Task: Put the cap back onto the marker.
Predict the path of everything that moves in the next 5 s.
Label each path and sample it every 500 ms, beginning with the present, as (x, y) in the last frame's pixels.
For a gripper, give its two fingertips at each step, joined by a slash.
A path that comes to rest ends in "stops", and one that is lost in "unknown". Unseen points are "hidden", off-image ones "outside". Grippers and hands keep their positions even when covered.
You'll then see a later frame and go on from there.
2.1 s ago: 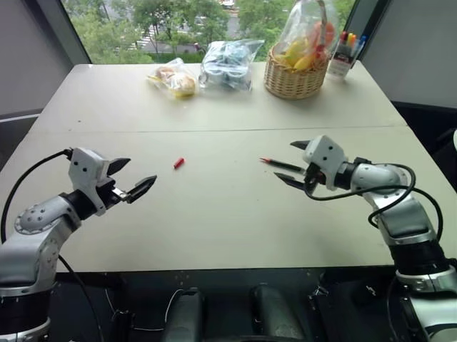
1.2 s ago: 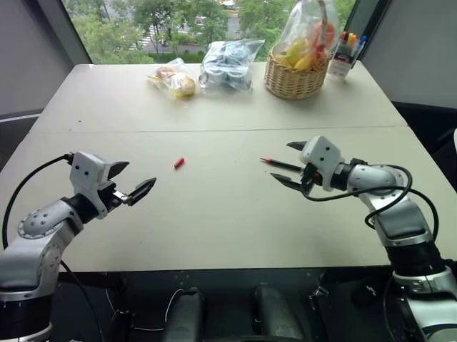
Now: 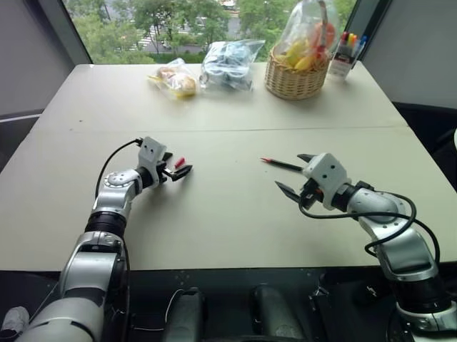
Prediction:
red marker cap: (179, 163) (181, 163) (181, 166) (180, 171) (178, 169) (176, 169) (176, 167) (184, 165) (200, 164) (205, 169) (207, 174)
black marker with red tip: (283, 165) (283, 165) (283, 165) (283, 165) (283, 165) (283, 165) (283, 165) (277, 164) (262, 160) (253, 168) (246, 168)
left gripper: (173, 154)/(192, 165) (178, 155)/(192, 164) (182, 162)/(188, 165) (181, 166)/(187, 170) (180, 164)/(185, 168) (178, 164)/(184, 168) (178, 162)/(184, 166) (186, 161)/(192, 166) (204, 159)/(207, 166) (210, 164)/(212, 171) (213, 170)/(214, 177)
right gripper: (297, 155)/(275, 181) (297, 154)/(275, 179) (297, 153)/(276, 178) (298, 152)/(279, 176) (295, 152)/(283, 174) (286, 158)/(275, 175) (284, 160)/(278, 170) (278, 162)/(276, 167) (262, 157)/(261, 163) (253, 165)/(253, 171) (247, 165)/(247, 171)

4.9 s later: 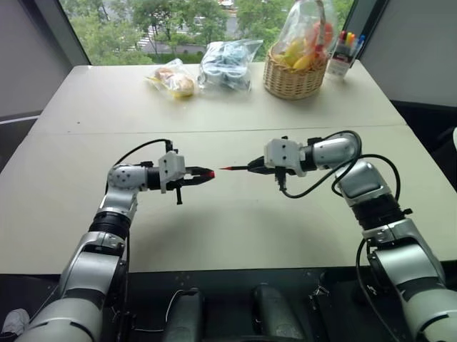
black marker with red tip: (247, 167) (244, 170) (241, 171) (239, 172) (234, 175) (232, 172) (230, 170) (230, 169) (233, 169) (236, 168) (237, 169)
right gripper: (248, 165)/(247, 170) (245, 167)/(245, 173) (242, 168)/(242, 174) (239, 169)/(239, 175) (235, 172)/(235, 178) (233, 170)/(233, 175) (231, 167)/(231, 172) (233, 166)/(232, 172) (235, 166)/(234, 172) stops

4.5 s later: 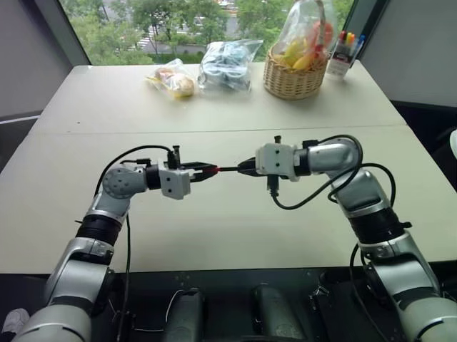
red marker cap: (211, 170) (212, 171) (212, 172) (213, 172) (215, 172) (217, 173) (216, 174) (221, 169) (265, 155) (310, 156) (356, 157)
black marker with red tip: (236, 168) (237, 169) (237, 170) (239, 171) (240, 170) (241, 172) (240, 171) (244, 168) (284, 163) (324, 169) (364, 175)
left gripper: (217, 166)/(218, 172) (218, 167)/(218, 173) (218, 168)/(219, 174) (219, 168)/(220, 175) (221, 168)/(222, 174) (223, 169)/(224, 176) (223, 168)/(225, 180) (215, 159)/(223, 193) (202, 145)/(219, 174) (218, 153)/(233, 181) (233, 161)/(247, 187)
right gripper: (238, 165)/(237, 172) (238, 166)/(238, 172) (239, 167)/(239, 173) (240, 167)/(240, 174) (242, 167)/(242, 173) (242, 168)/(242, 175) (242, 168)/(242, 174) (246, 165)/(246, 171) (288, 161)/(285, 166) (326, 165)/(323, 169) (365, 170)/(360, 172)

